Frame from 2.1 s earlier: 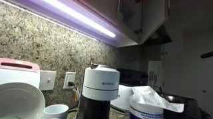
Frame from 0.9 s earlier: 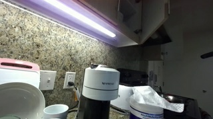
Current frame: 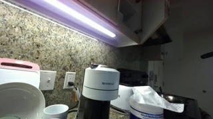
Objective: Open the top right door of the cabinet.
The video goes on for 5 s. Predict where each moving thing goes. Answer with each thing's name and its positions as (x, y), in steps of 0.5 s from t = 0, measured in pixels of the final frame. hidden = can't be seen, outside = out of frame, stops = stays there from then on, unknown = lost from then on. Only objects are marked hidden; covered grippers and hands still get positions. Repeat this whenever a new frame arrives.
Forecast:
white cabinet door: (154, 16) (154, 16) (154, 16) (154, 16) (154, 16) (154, 16) (157, 16) (160, 16) (165, 17) (168, 17) (170, 18)

